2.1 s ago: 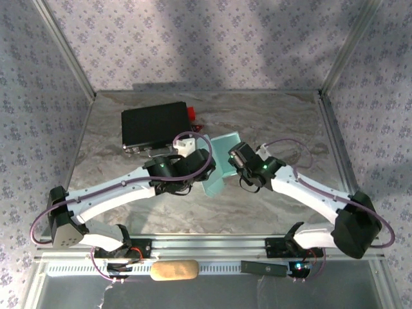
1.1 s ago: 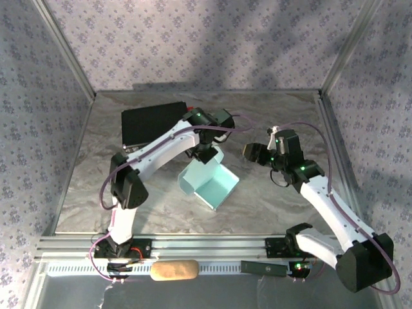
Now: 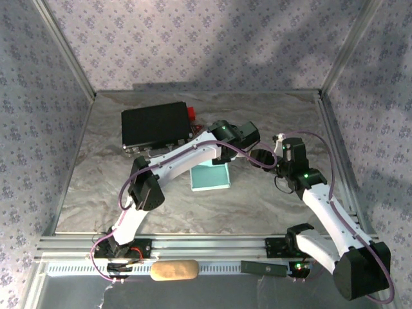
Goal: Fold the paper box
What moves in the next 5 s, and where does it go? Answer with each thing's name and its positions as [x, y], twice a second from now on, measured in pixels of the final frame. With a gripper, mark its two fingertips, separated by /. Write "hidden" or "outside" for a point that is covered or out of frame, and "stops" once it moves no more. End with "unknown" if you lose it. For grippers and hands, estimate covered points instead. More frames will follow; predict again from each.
robot's left gripper: [215, 148]/[215, 151] [218, 140]/[220, 152] [216, 129]/[221, 147] [165, 137]/[178, 148] [173, 148]/[184, 157] [178, 148]/[186, 155] [180, 150]/[186, 156] [183, 154]/[188, 158] [185, 153]/[188, 156] [184, 152]/[191, 156] [180, 153]/[185, 157]
robot's right gripper: [250, 155]/[262, 159] [250, 155]/[261, 159] [249, 152]/[262, 155] [234, 141]/[247, 138] [230, 146]/[240, 141] [228, 145]/[236, 141] [227, 149]/[234, 145] [228, 149]/[233, 147] [228, 150]/[230, 149] stops

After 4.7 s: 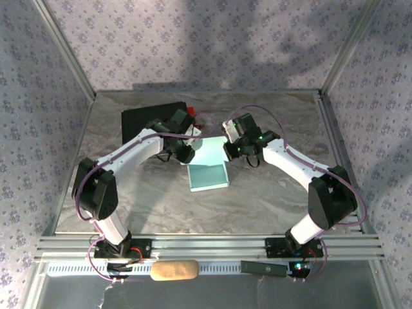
mint green paper box: [207, 167] [207, 166] [205, 164] [205, 156] [204, 158] [204, 160] [203, 163] [204, 166] [206, 168] [208, 170] [209, 172]
robot's left gripper: [182, 153]/[188, 158] [181, 154]/[184, 156] [184, 153]/[184, 153] [186, 145]/[186, 145] [186, 147]/[186, 147] [185, 151]/[185, 151] [185, 159]/[185, 159] [186, 162]/[186, 162] [187, 165]/[187, 165] [189, 168]/[190, 168] [189, 172]/[189, 172]
robot's right gripper: [226, 149]/[227, 149] [227, 149]/[227, 149] [225, 149]/[225, 148] [223, 144]/[224, 144] [222, 145]/[222, 145] [220, 149]/[221, 149] [220, 154]/[220, 154] [221, 157]/[221, 157] [221, 160]/[223, 160] [220, 168]/[227, 166] [217, 176]/[230, 177]

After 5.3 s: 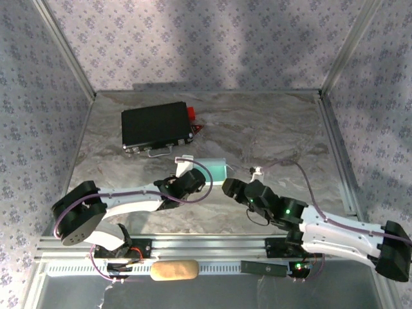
robot's left gripper: [188, 172]/[188, 172] [189, 174]/[189, 174] [188, 174]/[189, 174] [183, 175]/[198, 175] [182, 175]/[196, 175] [178, 179]/[190, 177] [179, 184]/[190, 182] [180, 185]/[191, 182] [180, 182]/[190, 179] [186, 182]/[193, 180] [186, 179]/[193, 177]
robot's right gripper: [224, 182]/[235, 187] [221, 171]/[227, 183] [215, 162]/[217, 171] [214, 165]/[215, 166] [216, 168]/[216, 168] [216, 173]/[216, 173] [217, 178]/[217, 178] [218, 179]/[218, 181] [231, 169]/[238, 180] [249, 164]/[257, 173] [242, 162]/[250, 168]

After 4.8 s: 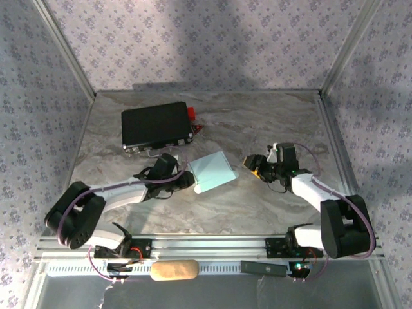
mint green paper box: [211, 171] [212, 171] [211, 170] [209, 169] [207, 168] [206, 168] [206, 169] [207, 166] [209, 158] [209, 157] [212, 161]
robot's left gripper: [187, 182]/[193, 180] [190, 181]/[196, 179] [193, 179]/[198, 177] [191, 178]/[193, 177] [188, 179]/[190, 178] [187, 180]/[190, 179] [187, 180]/[189, 179] [182, 174]/[189, 171] [177, 165]/[187, 155] [183, 168]/[186, 150] [175, 144]/[192, 149]
robot's right gripper: [244, 163]/[251, 170] [241, 160]/[248, 167] [237, 159]/[244, 165] [229, 158]/[237, 164] [224, 158]/[231, 163] [215, 159]/[224, 163] [209, 159]/[218, 162] [211, 156]/[216, 160] [218, 150]/[221, 157] [222, 150]/[223, 159] [225, 151]/[226, 160]

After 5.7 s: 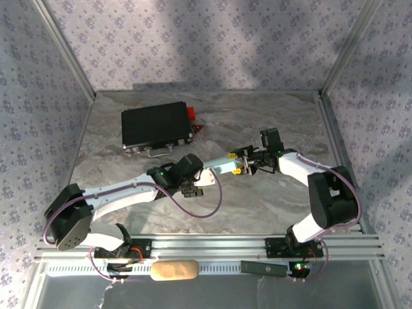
mint green paper box: [217, 167] [217, 166] [217, 168] [217, 175] [215, 178] [215, 178] [216, 177] [218, 179] [214, 182] stops
robot's left gripper: [197, 164]/[201, 186] [203, 165]/[206, 181] [204, 167]/[206, 177] [200, 176]/[201, 188] [195, 180]/[196, 186] [199, 181]/[199, 183] [199, 181]/[199, 182] [200, 180]/[201, 180] [196, 181]/[196, 181] [196, 179]/[196, 179] [195, 177]/[196, 178]
robot's right gripper: [228, 158]/[230, 168] [228, 157]/[230, 167] [228, 156]/[231, 170] [248, 148]/[254, 164] [240, 162]/[249, 164] [242, 162]/[251, 165] [242, 165]/[250, 168] [246, 149]/[254, 153] [238, 159]/[247, 158] [232, 162]/[238, 159] [232, 164]/[239, 162]

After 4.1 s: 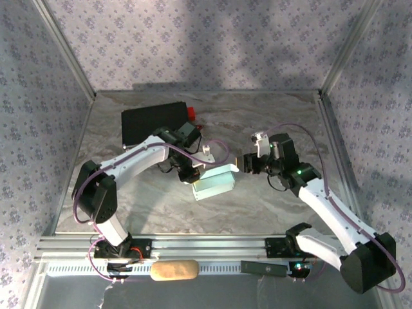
mint green paper box: [213, 182] [213, 181] [213, 181] [214, 181] [215, 176] [220, 158] [213, 169] [203, 180] stops
robot's left gripper: [196, 180]/[196, 181] [196, 178]/[196, 178] [196, 177]/[196, 178] [196, 176]/[196, 176] [194, 164]/[199, 173] [175, 159]/[183, 166] [175, 144]/[182, 149] [171, 138]/[176, 140] [178, 149]/[183, 153] [183, 155]/[186, 158] [184, 157]/[187, 159]
robot's right gripper: [237, 160]/[246, 158] [231, 162]/[238, 160] [232, 164]/[239, 161] [232, 165]/[234, 163] [233, 164]/[233, 164] [235, 163]/[235, 163] [229, 169]/[229, 169] [225, 180]/[225, 180] [224, 175]/[225, 175] stops

